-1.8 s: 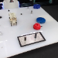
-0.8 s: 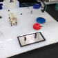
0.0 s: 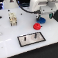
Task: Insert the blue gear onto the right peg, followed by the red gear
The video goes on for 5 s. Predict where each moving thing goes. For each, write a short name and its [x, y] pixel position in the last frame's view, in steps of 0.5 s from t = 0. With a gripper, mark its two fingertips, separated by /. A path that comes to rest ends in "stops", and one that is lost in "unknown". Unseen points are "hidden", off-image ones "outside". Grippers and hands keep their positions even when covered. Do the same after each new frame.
blue gear: [41, 20] [41, 20] [41, 20] [41, 20] [42, 20] [44, 18] [46, 17] [44, 19] [42, 23] [40, 29] [37, 33]
robot gripper: [38, 20]/[51, 18] [34, 20]/[47, 18] [34, 21]/[47, 19] [35, 22]/[47, 20] [37, 21]/[46, 20] [39, 19]/[49, 17] [40, 18]/[51, 16] [38, 21]/[50, 19] [35, 25]/[49, 22] [33, 30]/[46, 28] [31, 34]/[44, 32]

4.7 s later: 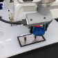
blue gear: [39, 31] [37, 33] [36, 34] [36, 35] [36, 36] [36, 37] stops
robot gripper: [32, 33]/[45, 31] [30, 35]/[43, 33] [30, 36]/[43, 33] [29, 36]/[43, 34] [28, 37]/[43, 35] [28, 36]/[44, 33] [28, 30]/[46, 27] [29, 27]/[45, 24] [29, 27]/[44, 24] [28, 28]/[43, 26] [29, 29]/[43, 27]

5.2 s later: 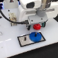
red gear: [37, 26] [37, 27] [37, 27] [37, 25] [40, 22] [42, 23] [42, 27] [41, 31] [39, 32] [39, 31] [39, 30]
robot gripper: [29, 30]/[44, 27] [31, 29]/[42, 27] [33, 29]/[41, 27] [33, 28]/[41, 26] [36, 24]/[45, 23] [37, 26]/[47, 24] [37, 30]/[47, 28] [36, 34]/[46, 32] [34, 35]/[44, 33] [34, 34]/[44, 32] [34, 33]/[44, 31]

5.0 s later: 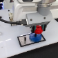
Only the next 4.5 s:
red gear: [39, 30] [37, 31] [37, 32] [37, 32] [38, 32] [38, 32] [38, 32] [37, 33] [36, 35] [36, 35]
robot gripper: [34, 33]/[44, 31] [32, 34]/[42, 32] [32, 34]/[41, 33] [32, 35]/[42, 33] [32, 35]/[43, 34] [33, 35]/[43, 33] [33, 34]/[43, 33] [32, 35]/[42, 34] [32, 37]/[41, 36] [32, 38]/[41, 36]

